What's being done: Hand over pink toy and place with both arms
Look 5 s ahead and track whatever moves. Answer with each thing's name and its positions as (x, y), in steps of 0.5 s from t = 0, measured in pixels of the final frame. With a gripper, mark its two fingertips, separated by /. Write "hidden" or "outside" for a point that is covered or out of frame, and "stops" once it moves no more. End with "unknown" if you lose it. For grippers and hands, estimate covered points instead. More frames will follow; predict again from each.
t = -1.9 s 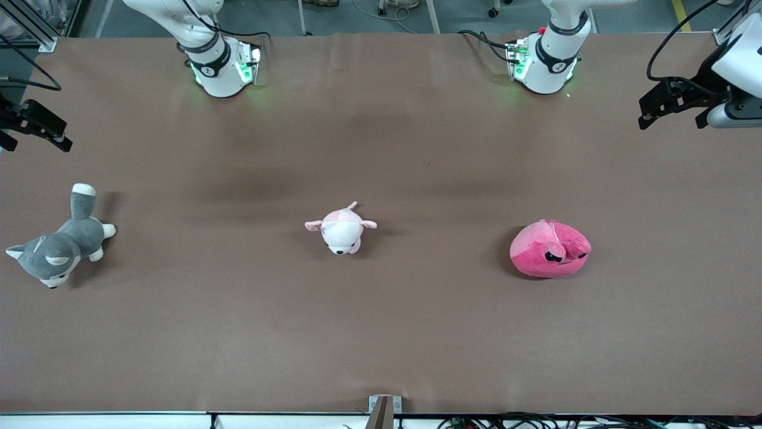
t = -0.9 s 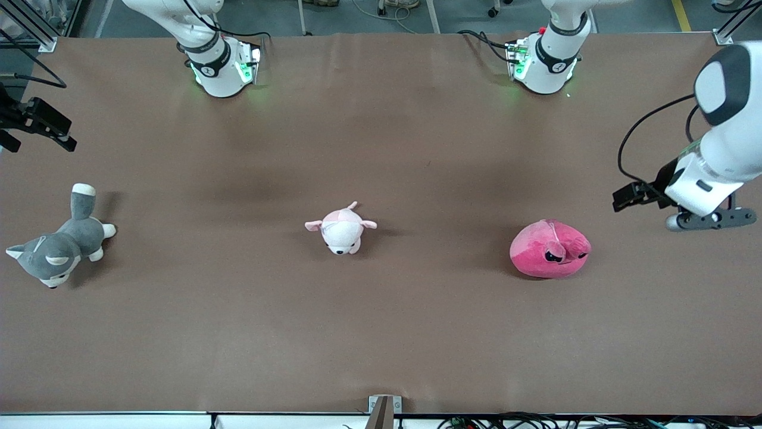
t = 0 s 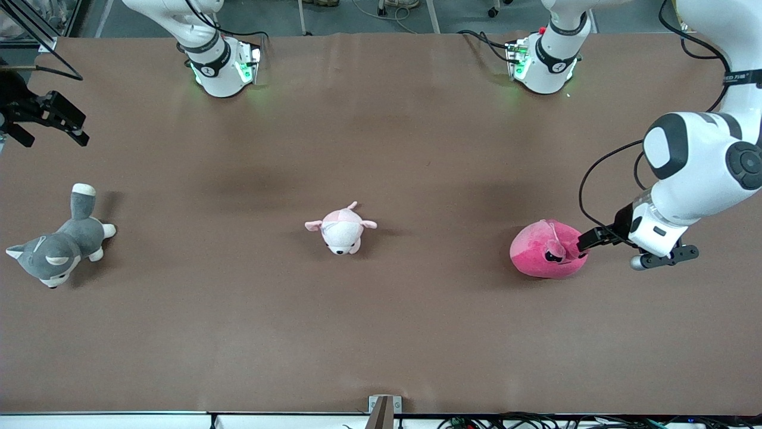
bright pink round plush toy: (550, 249) (549, 249) (546, 257) (503, 244) (435, 215) (367, 186) (321, 170) (305, 174) (299, 179) stops
robot's left gripper: (582, 248)/(613, 242) (568, 253)/(592, 247) (571, 252)/(575, 251) (531, 246)/(536, 246) (452, 213)/(457, 213) (369, 165)/(375, 165) (325, 144)/(330, 144) (307, 153)/(312, 152) (298, 155)/(302, 154) stops
robot's right gripper: (32, 143)/(83, 142) (26, 138)/(78, 137) (25, 135)/(76, 136) (27, 136)/(77, 138) (55, 127)/(104, 125) (64, 127)/(112, 123) (136, 153)/(172, 144) (186, 153)/(212, 139) (232, 156)/(256, 140) (249, 160)/(273, 144) (252, 165)/(275, 151)

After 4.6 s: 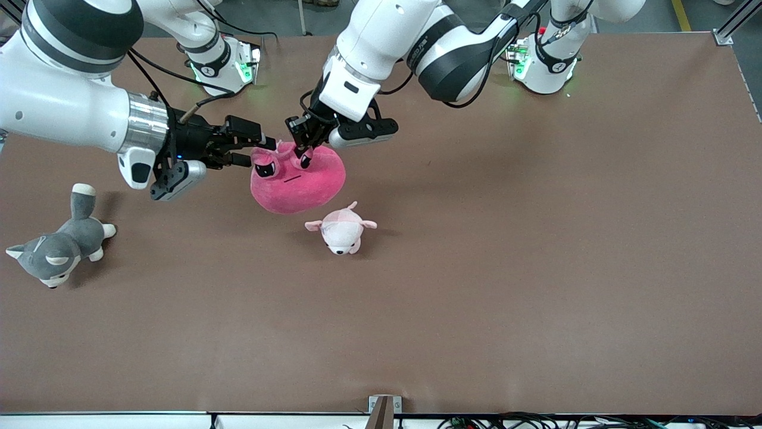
bright pink round plush toy: (298, 180) (298, 179) (296, 176) (292, 177) (275, 185) (258, 182) (206, 209) (176, 225) (182, 222) (188, 223) (193, 223)
robot's left gripper: (297, 154)/(301, 154) (296, 154)/(301, 153) (294, 151)/(299, 151) (295, 152)/(299, 151) (292, 154)/(319, 148) (415, 196)/(452, 177) (533, 207)/(576, 191) (614, 181)/(665, 173) (633, 138)/(685, 136) (625, 121)/(678, 120) (629, 123)/(682, 122)
robot's right gripper: (251, 160)/(275, 145) (253, 166)/(275, 152) (261, 166)/(273, 159) (264, 164)/(268, 162) (262, 165)/(265, 163) (213, 172)/(216, 170) (151, 204)/(153, 203) (150, 216)/(152, 215) (156, 212)/(158, 211) (161, 213)/(163, 212) (167, 214)/(168, 213)

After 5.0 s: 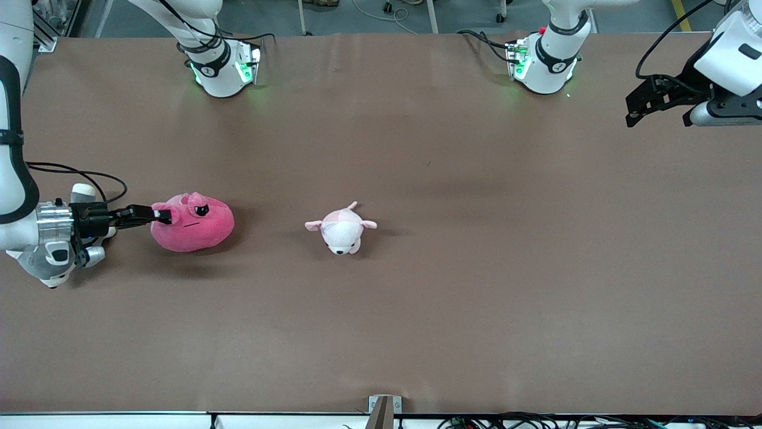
robot's left gripper: (629, 123)/(682, 122) (635, 125)/(687, 123) (634, 132)/(685, 130) (644, 136)/(695, 133) (643, 142)/(694, 139) (644, 142)/(694, 139) (642, 145)/(692, 142) (644, 145)/(694, 142) (646, 147)/(697, 146) stops
robot's right gripper: (167, 214)/(168, 213) (171, 215)/(172, 214) (172, 219)/(176, 217) (137, 220)/(150, 211) (68, 200)/(92, 190) (34, 176)/(72, 174) outside/(47, 193) outside/(45, 193) outside/(50, 172) (10, 153)/(61, 155) (8, 156)/(60, 158)

